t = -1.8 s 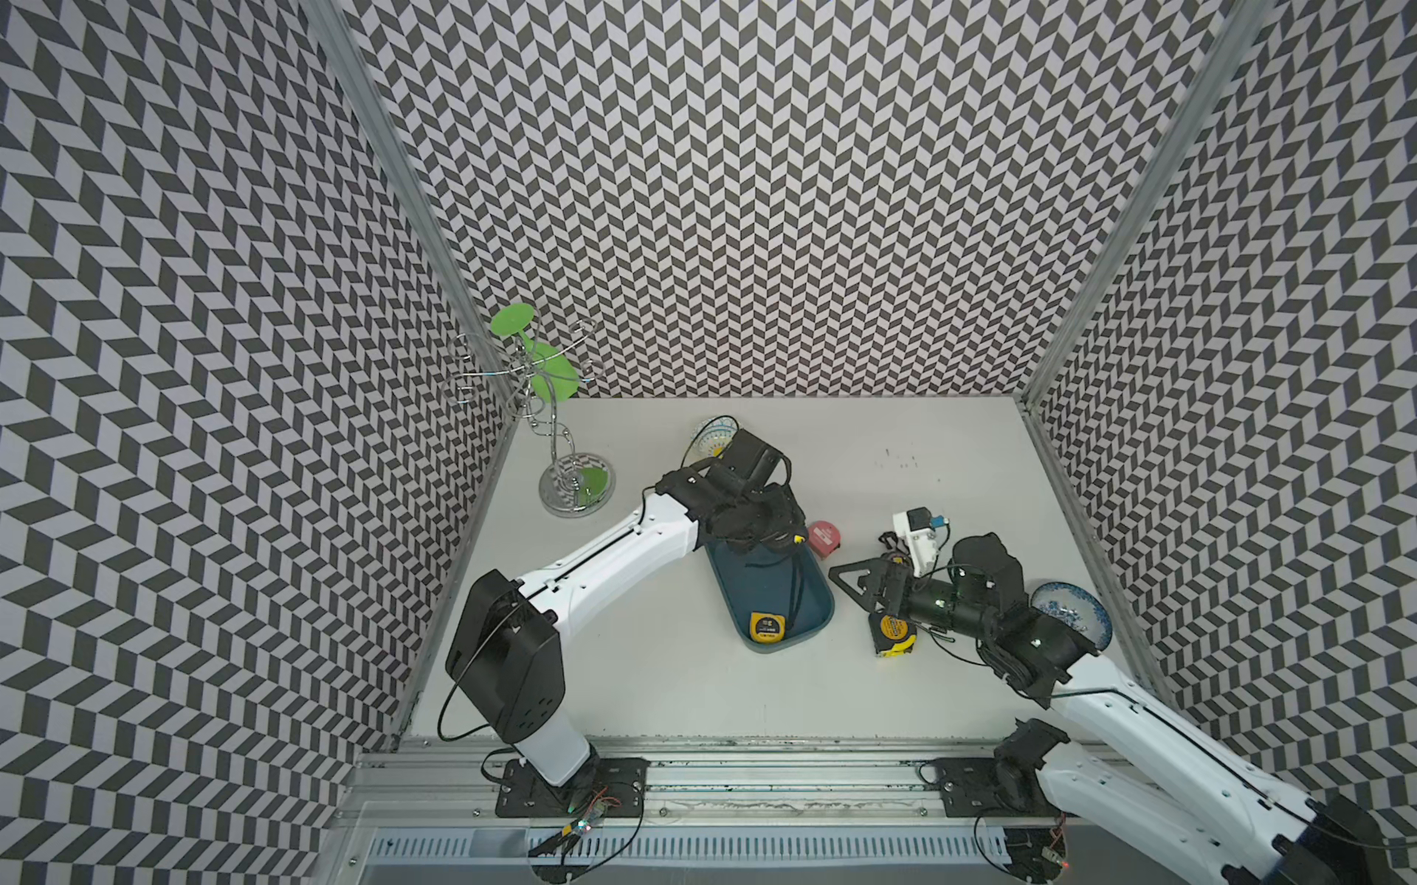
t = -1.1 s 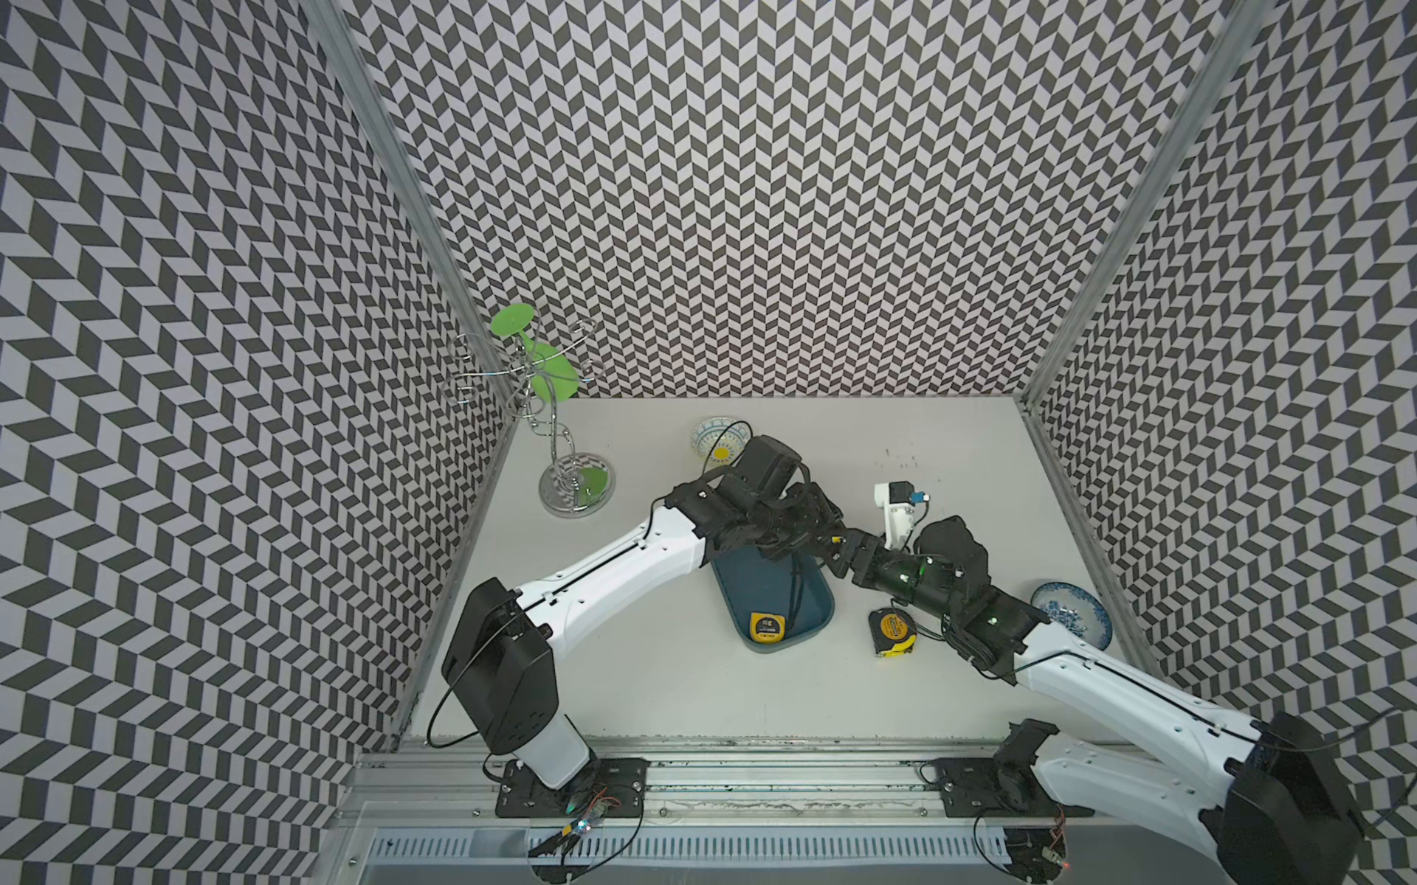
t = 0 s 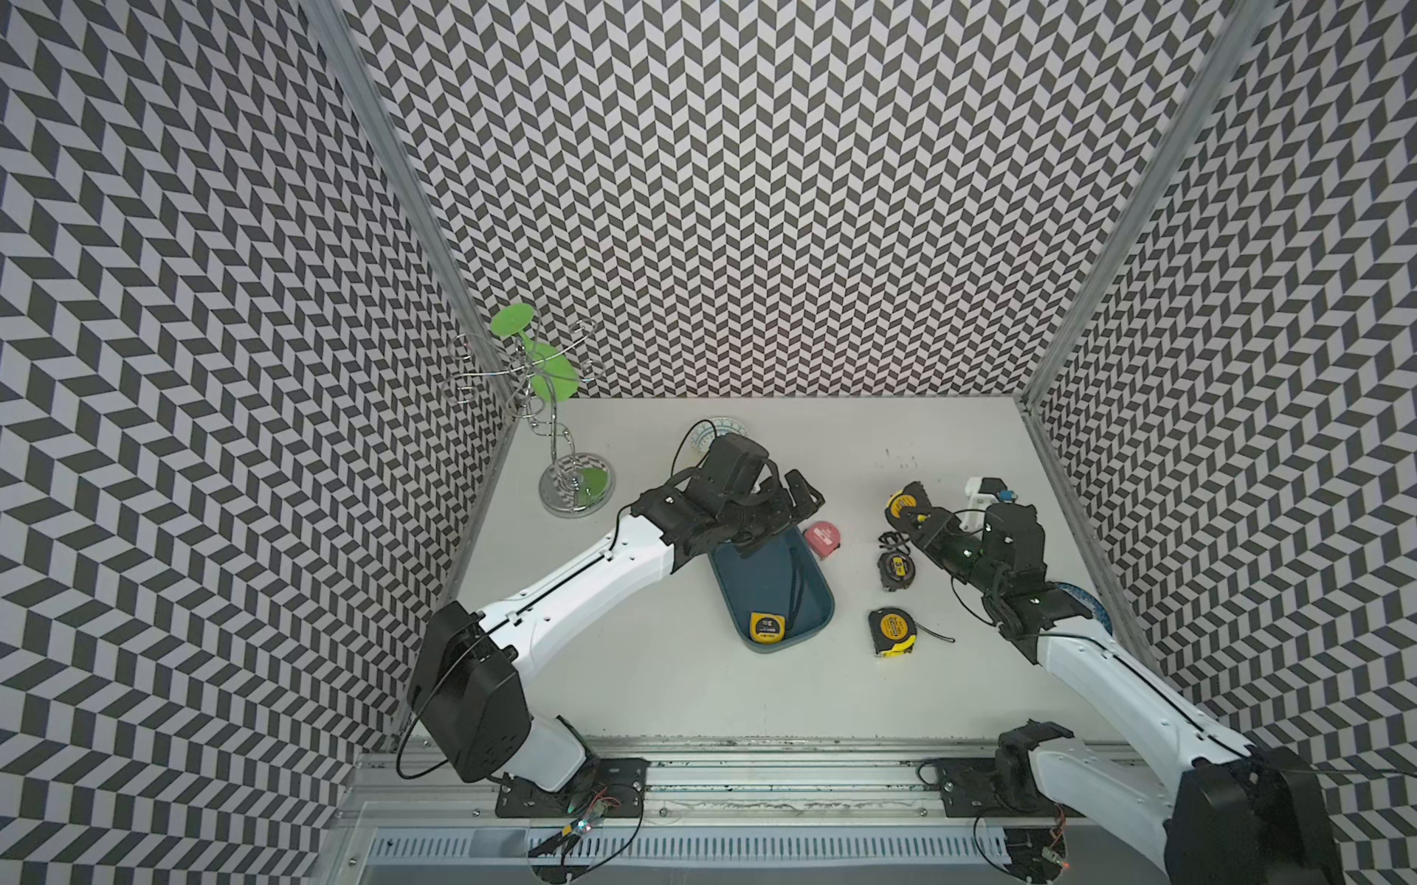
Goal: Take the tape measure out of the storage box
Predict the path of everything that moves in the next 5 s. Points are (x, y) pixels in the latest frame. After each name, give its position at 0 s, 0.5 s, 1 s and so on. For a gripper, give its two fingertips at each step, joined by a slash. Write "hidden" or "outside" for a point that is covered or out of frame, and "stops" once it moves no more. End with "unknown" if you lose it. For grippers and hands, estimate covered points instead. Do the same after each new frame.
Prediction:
round black and yellow tape measure: (908, 507) (943, 546) (932, 580) (930, 591) stops
small yellow tape measure: (766, 628) (766, 628) (766, 628) (766, 628) (766, 628) (766, 628) (766, 628) (766, 631) (766, 634) (765, 627) (762, 589)
robot's left gripper: (777, 531)/(823, 500) (774, 534)/(820, 504) (774, 536)/(820, 506) (770, 544)/(817, 515) (760, 554)/(814, 540) (748, 583)/(805, 598) (746, 601)/(801, 624) (747, 610)/(801, 633) (751, 621)/(797, 639) (754, 622)/(790, 635) (745, 580)/(782, 587)
robot's right gripper: (902, 510)/(913, 520) (939, 545)/(949, 559) (928, 584)/(936, 600) (923, 587)/(941, 615) (924, 577)/(952, 613) (921, 566)/(955, 605) (918, 556)/(952, 594) (916, 552)/(949, 588) (912, 549)/(945, 586) stops

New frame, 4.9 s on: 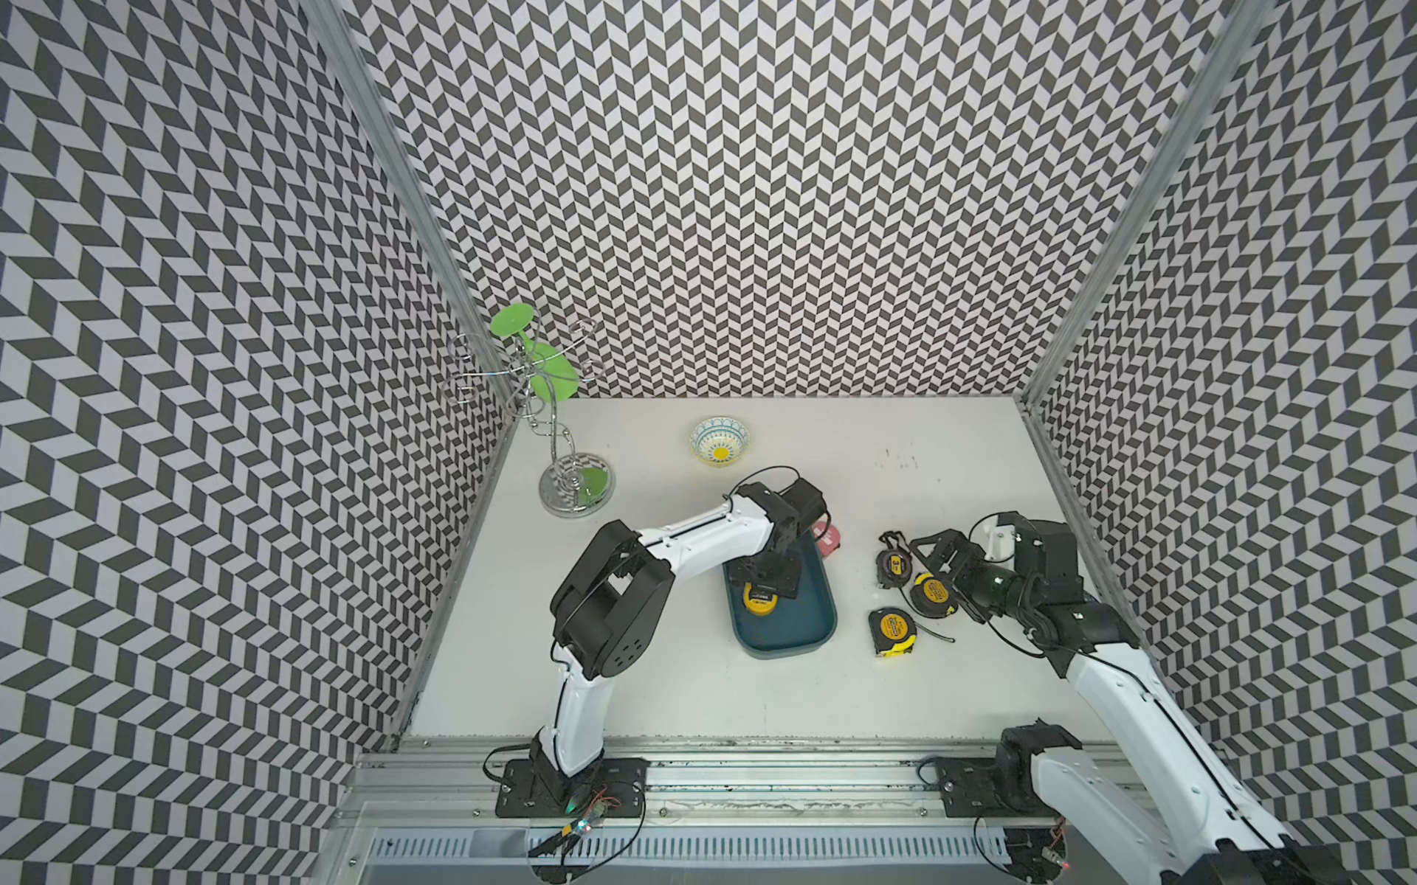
small yellow tape measure: (759, 597) (770, 557) (784, 525) (797, 512) (804, 516) (816, 510) (851, 520) (851, 553) (847, 576) (846, 587) (846, 590)
robot's left gripper: (747, 586)/(784, 594) (756, 555)/(794, 556) (772, 511)/(809, 500) (784, 506)/(819, 488) (789, 511)/(823, 491) (791, 511)/(828, 490) (721, 518)/(771, 493) (691, 540)/(742, 515) stops
robot's right gripper: (910, 544)/(941, 580) (882, 550)/(915, 580) (839, 553)/(870, 570) (801, 525)/(831, 534) (796, 514)/(814, 520) (801, 513)/(811, 516) (853, 509)/(863, 515) (843, 555)/(852, 562) (841, 579)/(851, 586) (839, 583)/(856, 596) (842, 577)/(870, 596)

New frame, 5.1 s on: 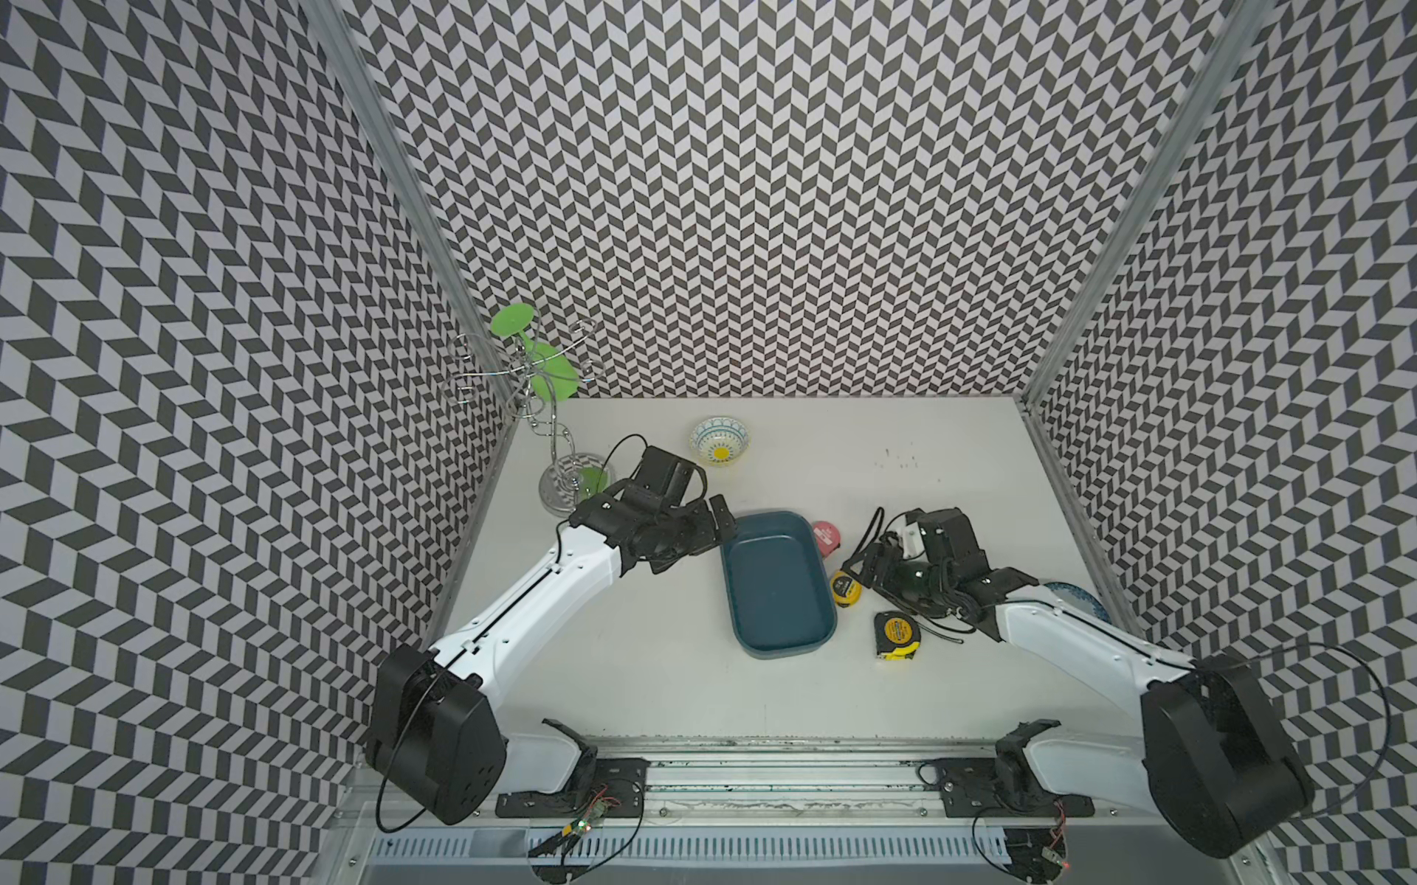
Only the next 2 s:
robot's left gripper: (685, 550)/(736, 526) (634, 535)/(684, 514) (595, 512)/(647, 502) (568, 506)/(622, 501) (573, 507)/(627, 506)
robot's right gripper: (843, 566)/(872, 586) (858, 497)/(904, 513) (915, 472)/(970, 483) (929, 507)/(987, 511) (946, 503)/(1005, 513)

